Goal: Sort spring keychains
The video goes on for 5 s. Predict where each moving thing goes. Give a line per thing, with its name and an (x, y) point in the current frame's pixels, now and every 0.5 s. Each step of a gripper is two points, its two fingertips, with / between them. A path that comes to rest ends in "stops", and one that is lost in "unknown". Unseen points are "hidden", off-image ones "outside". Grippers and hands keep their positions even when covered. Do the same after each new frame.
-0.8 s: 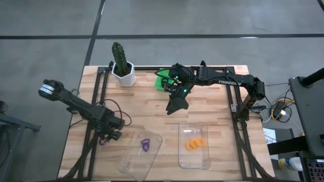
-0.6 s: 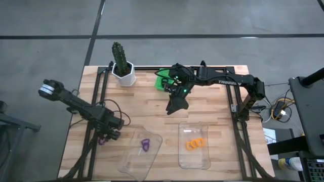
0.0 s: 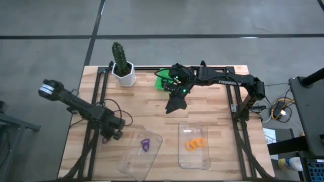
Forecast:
purple spring keychain ring: (105, 140) (122, 137) (139, 134) (146, 146) (153, 145) stops
robot's left gripper: (109, 140)/(109, 140) (123, 137)/(123, 137) (143, 131)/(143, 131) (145, 143)/(146, 144) (147, 141)/(149, 145) (147, 135)/(148, 136) (144, 108)/(144, 108) (125, 94)/(125, 94) (127, 96)/(127, 96) (130, 103)/(130, 103) (131, 109)/(131, 109)
robot's right gripper: (166, 113)/(166, 110) (170, 115)/(170, 112) (170, 114)/(170, 110) (171, 114)/(171, 110) (171, 114)/(171, 110) (170, 115)/(170, 114) (160, 104)/(160, 104) (176, 89)/(176, 89) (192, 102)/(192, 102) (196, 106)/(196, 106) (198, 109)/(198, 109)

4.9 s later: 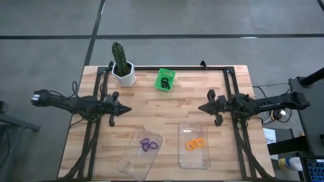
robot's right gripper: (198, 108)/(198, 108) (201, 111)/(201, 111) (202, 112)/(202, 112) stops

